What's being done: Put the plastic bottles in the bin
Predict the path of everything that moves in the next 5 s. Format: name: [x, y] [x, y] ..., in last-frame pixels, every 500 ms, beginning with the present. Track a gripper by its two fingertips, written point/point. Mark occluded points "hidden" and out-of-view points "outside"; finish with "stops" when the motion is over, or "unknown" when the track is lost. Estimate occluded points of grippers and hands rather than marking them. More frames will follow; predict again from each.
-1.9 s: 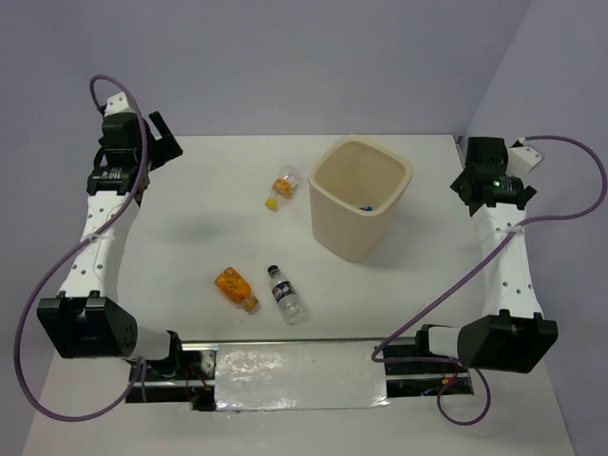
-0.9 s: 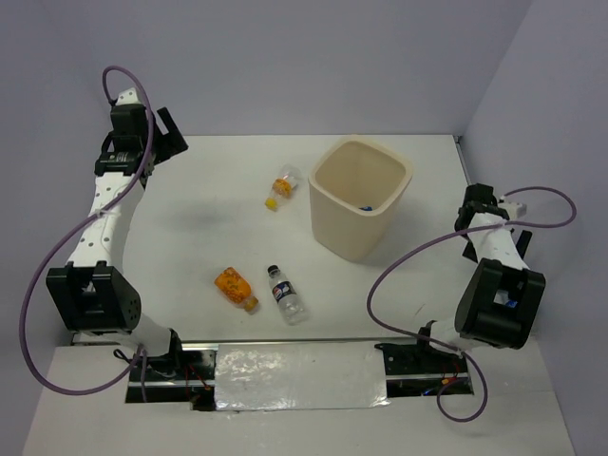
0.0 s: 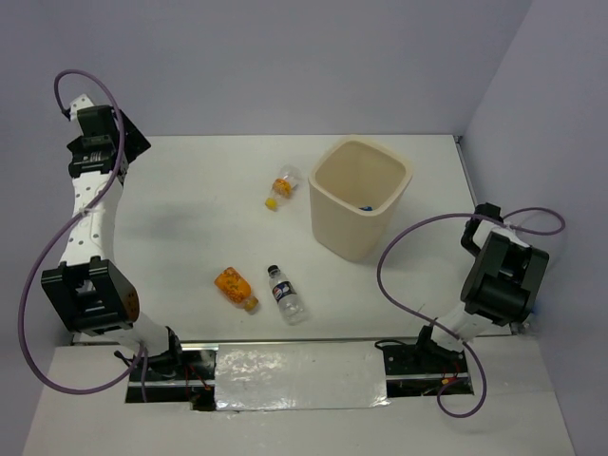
clear bottle with blue label and blue cap: [519, 317] [519, 317] [519, 317] [519, 317] [519, 317] [512, 262] [437, 140] [372, 149] [351, 188] [347, 198] [345, 199]
robot's left gripper: [110, 163]/[139, 143] [106, 161]/[132, 140] [100, 164]/[125, 142] [92, 184]/[116, 161] [86, 188]/[110, 165] [80, 184]/[104, 159] [88, 174]/[113, 149] [142, 175]/[170, 156] [164, 203]/[194, 187] [189, 256]/[221, 242] [214, 283]/[244, 269]
robot's right gripper: [497, 294]/[531, 293] [489, 296]/[523, 290] [491, 294]/[523, 288] [502, 301]/[531, 298] [509, 308]/[530, 306] [500, 268]/[522, 267] [439, 111]/[471, 111] [352, 138]/[375, 128] [345, 149]/[376, 136] [393, 126]/[430, 135] [415, 140]/[449, 154]

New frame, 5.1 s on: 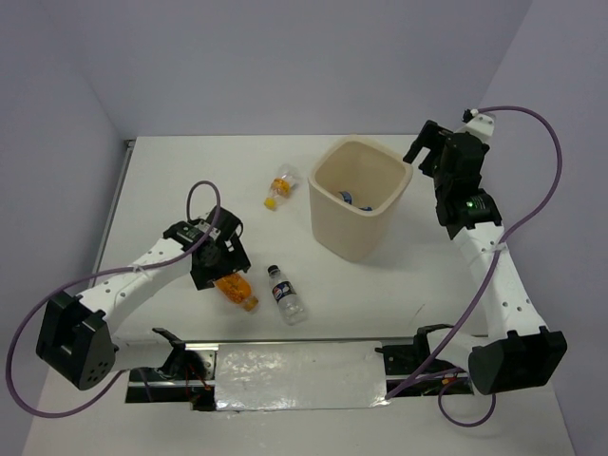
orange bottle: [236, 289] [237, 290] [245, 198] [319, 109] [359, 147] [358, 188] stops
clear bottle with dark label and black cap: [286, 295] [286, 295] [286, 295] [286, 295] [286, 295] [286, 295] [286, 295] [286, 295] [286, 295] [285, 288] [293, 249]
robot's left gripper: [214, 285]/[244, 270] [222, 290]/[244, 281] [228, 199]/[251, 191] [306, 92]/[330, 91] [341, 124]/[371, 127] [330, 118]/[362, 122] [220, 150]/[251, 140] [180, 205]/[210, 190] [175, 224]/[204, 208] [175, 231]/[205, 214] [176, 231]/[205, 214]
robot's right gripper: [415, 143]/[449, 157] [415, 146]/[450, 159] [434, 160]/[468, 175] [437, 187]/[470, 203] [439, 187]/[472, 203] [434, 170]/[471, 180] [338, 147]/[378, 129] [255, 234]/[276, 202] [269, 287]/[287, 258] [277, 303]/[291, 281] [258, 243]/[270, 226]

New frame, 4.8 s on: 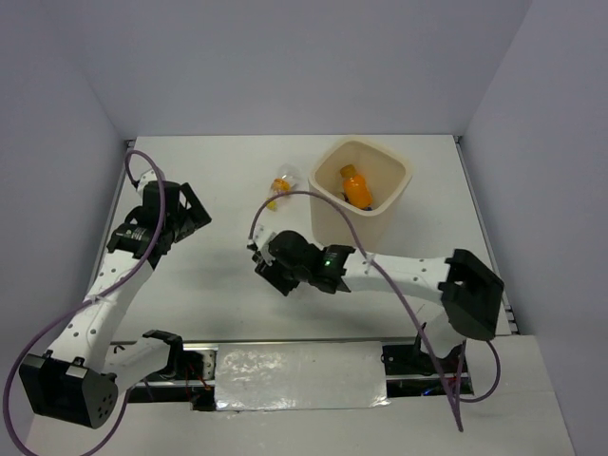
clear bottle with dark label and black cap: [278, 274] [324, 199] [354, 177] [354, 200] stops
clear bottle with orange label and yellow cap: [282, 187] [282, 187] [282, 187] [282, 187] [282, 187] [282, 187] [281, 185] [282, 143] [315, 139] [354, 191] [359, 202]
robot's left gripper: [175, 231]/[204, 214] [179, 218]/[209, 203] [199, 197]/[228, 186] [214, 180]/[243, 174] [247, 158]/[274, 163] [269, 166]/[292, 173] [276, 183]/[295, 188] [278, 148]/[295, 152] [333, 100]/[351, 113] [349, 130]/[372, 151] [288, 101]/[318, 115]
robot's right gripper: [272, 283]/[281, 267] [321, 135]/[341, 127] [335, 165]/[368, 157] [357, 148]/[392, 144] [410, 129]/[442, 142] [423, 146]/[452, 164] [416, 150]/[445, 166] [419, 155]/[449, 171] [418, 168]/[448, 183] [424, 167]/[455, 182] [433, 166]/[464, 183]

